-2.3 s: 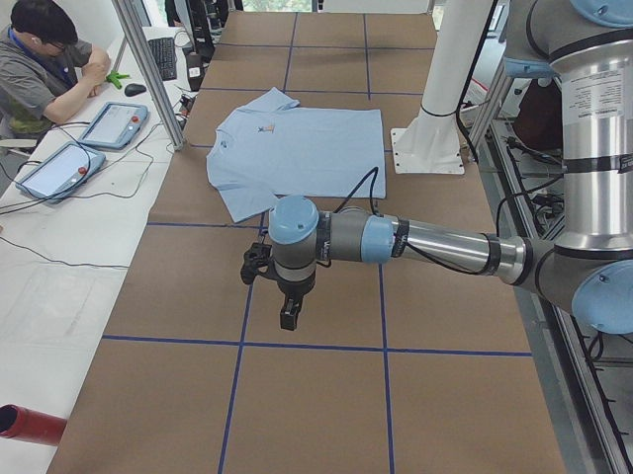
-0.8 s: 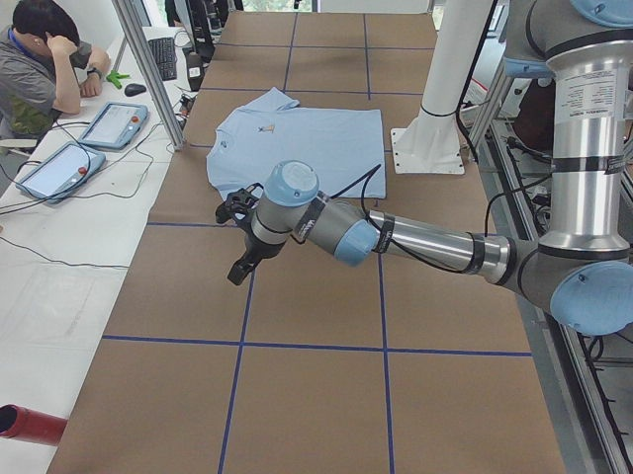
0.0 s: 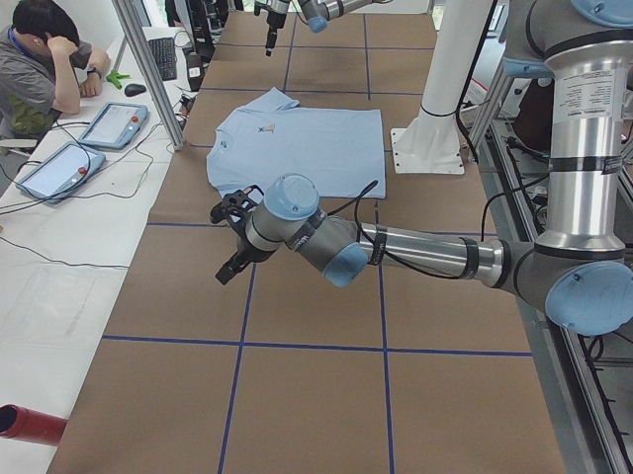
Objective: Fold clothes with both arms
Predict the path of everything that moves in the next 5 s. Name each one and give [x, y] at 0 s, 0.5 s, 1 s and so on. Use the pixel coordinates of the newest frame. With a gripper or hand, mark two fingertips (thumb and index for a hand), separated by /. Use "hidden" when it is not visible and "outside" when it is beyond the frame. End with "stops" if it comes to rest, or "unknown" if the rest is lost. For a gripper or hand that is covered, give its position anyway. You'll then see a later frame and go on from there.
hand on the left: [49, 41]/[46, 33] [49, 41]/[46, 33] [49, 41]/[46, 33] [49, 41]/[46, 33] [48, 41]/[46, 34] [48, 41]/[46, 34] [48, 41]/[46, 34] [48, 41]/[46, 34] [48, 41]/[46, 34] [48, 41]/[46, 34] [61, 45]/[60, 38]
robot's left gripper: [225, 279]/[251, 255] [225, 278]/[252, 255] [225, 278]/[252, 254] [225, 277]/[252, 254] [225, 278]/[252, 255] [225, 278]/[252, 255] [225, 279]/[252, 256] [225, 279]/[252, 256] [225, 279]/[251, 256] [224, 279]/[251, 256] [216, 264]/[243, 241]
robot's right gripper: [271, 52]/[270, 45] [270, 82]/[271, 75] [273, 91]/[274, 84] [274, 92]/[274, 86] [273, 93]/[274, 88] [274, 94]/[274, 89] [273, 90]/[273, 90] [266, 91]/[266, 91] [260, 109]/[260, 109] [261, 121]/[262, 121] [252, 108]/[255, 99]

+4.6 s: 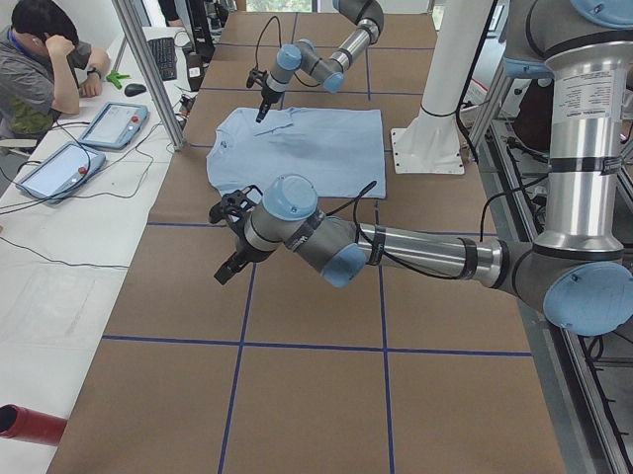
hand on the left: [48, 41]/[46, 34] [67, 47]/[66, 40] [85, 52]/[86, 46] [93, 54]/[95, 48] stops
robot's left gripper: [224, 279]/[250, 255] [211, 255]/[237, 232] [210, 229]/[224, 206] [219, 212]/[223, 196] [233, 210]/[235, 196] [234, 218]/[236, 205] [234, 222]/[236, 210] [234, 223]/[236, 212] [236, 223]/[238, 212] [237, 222]/[239, 213] [237, 212]/[238, 211]
robot's right gripper: [260, 122]/[262, 119] [248, 96]/[252, 85] [250, 48]/[249, 38] [257, 17]/[254, 9] stops

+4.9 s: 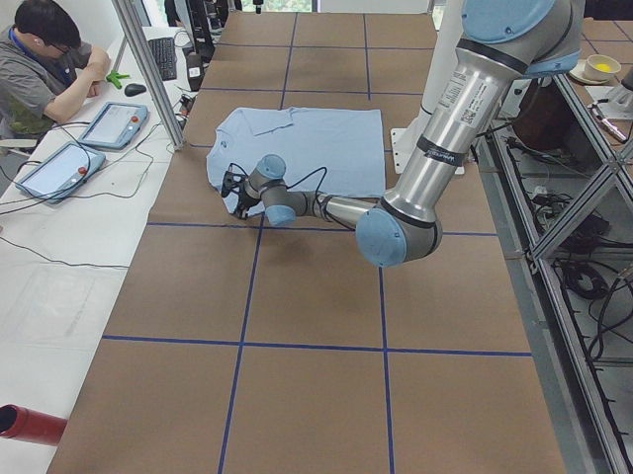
robot's left gripper: [238, 215]/[238, 214] [238, 189]/[238, 188] [249, 163]/[249, 163] [251, 159]/[251, 158] [255, 158]/[255, 154] [266, 156]/[269, 138] [281, 153]/[285, 134] [318, 160]/[320, 138] [356, 173]/[353, 154] [371, 187]/[368, 171] [377, 195]/[374, 180]
robot's right gripper: [259, 15]/[256, 7] [259, 15]/[256, 7] [259, 15]/[256, 7] [259, 16]/[256, 8] [260, 17]/[257, 9] [266, 26]/[262, 18] [287, 51]/[287, 42] [332, 81]/[335, 73] [363, 90]/[366, 84] [370, 93]/[372, 86] [371, 93]/[372, 86]

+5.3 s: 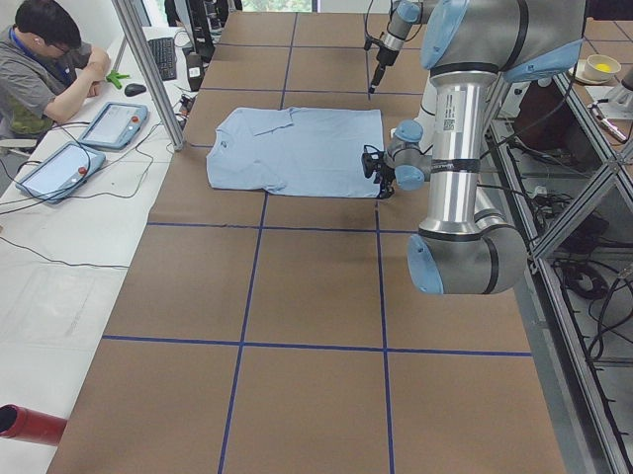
robot's left gripper: [379, 197]/[376, 183] [380, 198]/[377, 186] [380, 196]/[378, 190] [379, 191]/[379, 190] [378, 184]/[378, 184] [379, 180]/[379, 179] [379, 179]/[379, 179] [379, 179]/[379, 178] [379, 179]/[379, 178] [379, 177]/[379, 177] [386, 155]/[386, 155]
robot's right gripper: [371, 93]/[372, 86] [371, 93]/[373, 87] [371, 94]/[373, 87] [371, 97]/[374, 90] [374, 104]/[377, 101] [376, 108]/[379, 103] [378, 112]/[380, 107] [377, 113]/[380, 108] [376, 113]/[378, 109] [375, 111]/[376, 111] [377, 91]/[377, 90]

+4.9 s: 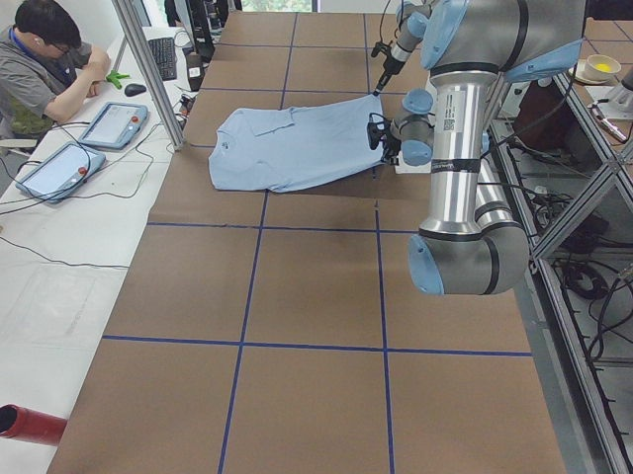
light blue t-shirt: [296, 147] [311, 149] [304, 155] [300, 157] [297, 159] stops
hand on the left: [93, 54]/[95, 48] [93, 54]/[95, 48] [93, 54]/[95, 49] [93, 55]/[95, 50] [93, 55]/[96, 50] [93, 55]/[96, 50] [94, 61]/[99, 57] [96, 68]/[102, 66] stops
robot's left gripper: [383, 162]/[383, 161] [400, 125]/[400, 124] [358, 121]/[358, 120] [301, 142]/[301, 142] [270, 165]/[270, 164] [256, 179]/[256, 179] [253, 188]/[254, 187] [255, 188]/[259, 176] [297, 191]/[302, 172] [324, 195]/[325, 179] [327, 198]/[327, 184]
robot's right gripper: [375, 96]/[375, 96] [380, 73]/[380, 72] [354, 71]/[354, 71] [315, 78]/[315, 78] [288, 87]/[288, 86] [276, 102]/[276, 102] [275, 106]/[275, 106] [270, 108]/[275, 100] [269, 107]/[275, 95] stops

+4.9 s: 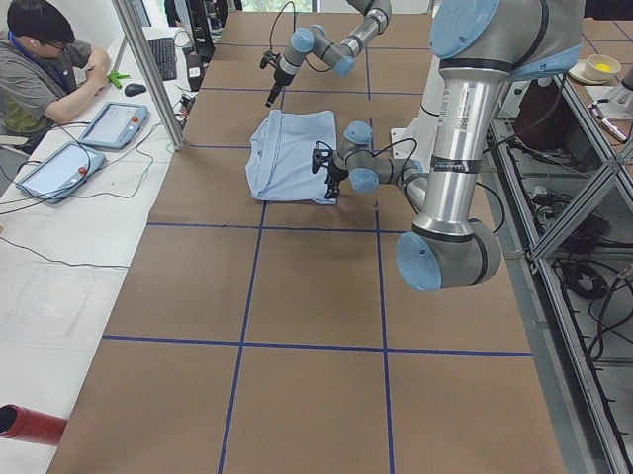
light blue t-shirt: [294, 160] [294, 160] [294, 160] [293, 161] [290, 162] [282, 167] [264, 180] [245, 192] stops
robot's left gripper: [327, 197]/[327, 184] [328, 204]/[328, 190] [329, 203]/[329, 192] [330, 202]/[330, 194] [327, 199]/[327, 199] [286, 213]/[286, 213] [223, 220]/[223, 220] [187, 218]/[187, 217] [196, 213]/[207, 200] [202, 212]/[215, 195] [203, 213]/[216, 195]
robot's right gripper: [269, 107]/[275, 95] [269, 107]/[275, 95] [269, 107]/[275, 95] [269, 107]/[275, 95] [269, 107]/[275, 95] [269, 107]/[275, 95] [269, 106]/[275, 95] [271, 108]/[277, 97] [266, 124]/[275, 115] [261, 147]/[270, 137] [265, 153]/[272, 144]

